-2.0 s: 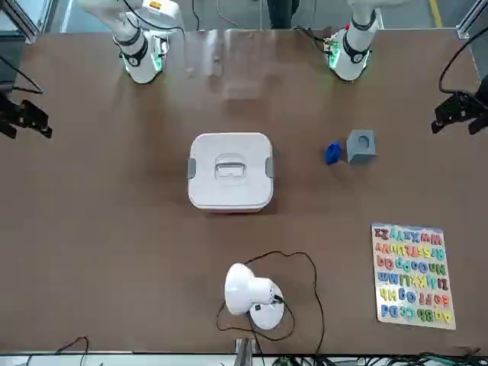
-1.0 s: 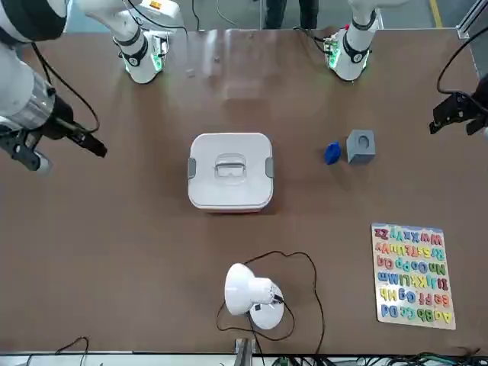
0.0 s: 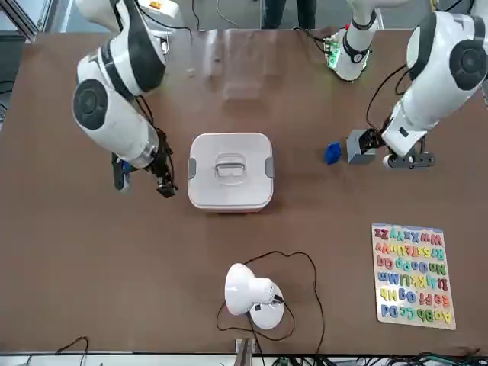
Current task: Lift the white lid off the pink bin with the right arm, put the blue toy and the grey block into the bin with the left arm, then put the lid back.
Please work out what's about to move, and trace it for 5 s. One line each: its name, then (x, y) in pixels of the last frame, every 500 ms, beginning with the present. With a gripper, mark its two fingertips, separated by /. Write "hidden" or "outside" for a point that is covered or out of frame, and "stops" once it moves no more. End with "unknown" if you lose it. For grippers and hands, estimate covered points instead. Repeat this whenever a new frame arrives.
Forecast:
white lid: (230, 172) (230, 172) (230, 172) (230, 172) (230, 172) (230, 171) (230, 168) (210, 166) (185, 167) (166, 172) (148, 178)
blue toy: (332, 153) (332, 153) (332, 153) (332, 154) (332, 154) (334, 157) (342, 165) (325, 167) (304, 169) (280, 178) (257, 186)
left gripper: (167, 197)/(175, 191) (190, 194)/(196, 187) (213, 190)/(216, 183) (224, 184)/(226, 176) (227, 178)/(228, 167) (227, 172)/(228, 166) (226, 171)/(227, 165) (205, 170)/(206, 163) (178, 170)/(178, 162) (162, 173)/(162, 166) (146, 176)/(146, 171)
right gripper: (361, 153)/(360, 143) (348, 156)/(346, 144) (335, 158)/(332, 144) (331, 159)/(326, 146) (332, 159)/(325, 148) (335, 161)/(331, 152) (344, 169)/(337, 160) (327, 168)/(318, 159) (307, 168)/(295, 159) (283, 177)/(272, 169) (260, 186)/(249, 180)

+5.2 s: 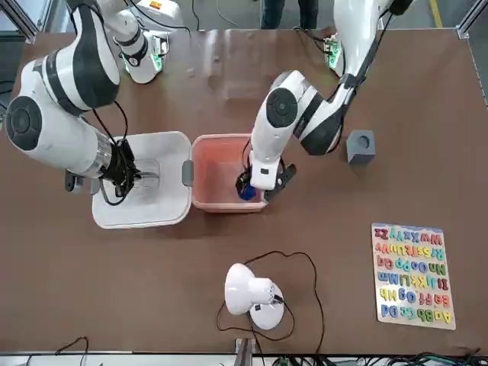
blue toy: (247, 189) (246, 176) (246, 172) stops
grey block: (361, 146) (361, 146) (361, 146) (361, 146) (361, 146) (361, 147) (360, 148) (362, 156) (363, 172) (325, 170) (276, 169)
right gripper: (250, 190)/(240, 184) (304, 196)/(299, 186) (358, 190)/(353, 182) (362, 172)/(357, 164) (359, 163)/(351, 154) (355, 156)/(345, 147) (355, 154)/(346, 146) (357, 159)/(350, 151) (359, 172)/(352, 163) (320, 169)/(310, 160) (270, 168)/(259, 159)

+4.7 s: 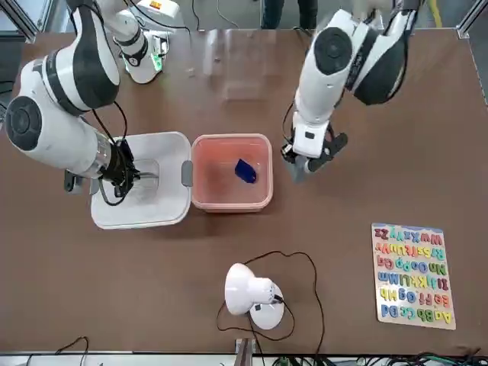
white lid: (141, 180) (141, 180) (141, 180) (142, 180) (159, 179) (190, 179) (214, 179) (225, 177) (229, 175) stops
grey block: (301, 164) (259, 172) (246, 182) (237, 182) (234, 180) hidden hidden hidden hidden hidden hidden
left gripper: (139, 178)/(139, 173) (139, 178)/(139, 173) (139, 178)/(139, 173) (140, 178)/(140, 173) (156, 177)/(156, 172) (187, 179)/(187, 173) (210, 180)/(210, 173) (221, 178)/(221, 171) (225, 177)/(225, 170) stops
right gripper: (294, 163)/(284, 154) (254, 172)/(243, 162) (241, 177)/(230, 168) (258, 193)/(249, 185) (316, 208)/(309, 200) (374, 185)/(370, 175) (406, 147)/(405, 137) (415, 138)/(414, 129) (415, 143)/(414, 134) stops

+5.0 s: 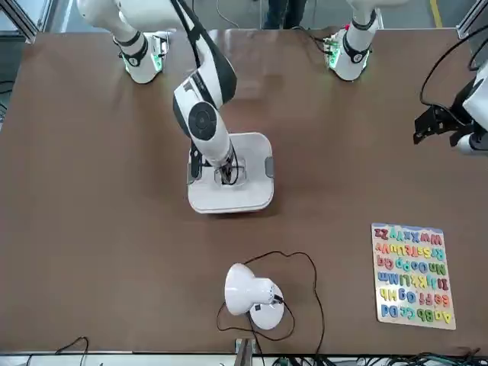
left gripper: (227, 175)/(227, 168) (227, 175)/(227, 168) (227, 174)/(227, 167) (227, 176)/(227, 167) (226, 178)/(227, 166) (226, 180)/(226, 166) (225, 183)/(226, 169) (217, 191)/(218, 182) (191, 190)/(193, 181) (142, 173)/(149, 165) (89, 151)/(92, 142)

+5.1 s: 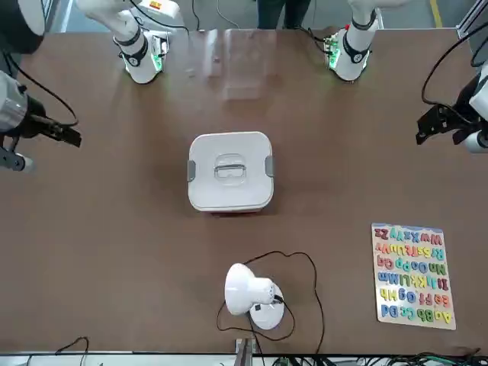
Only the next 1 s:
left gripper: (79, 146)/(81, 137) (43, 136)/(46, 127) (42, 135)/(44, 126)

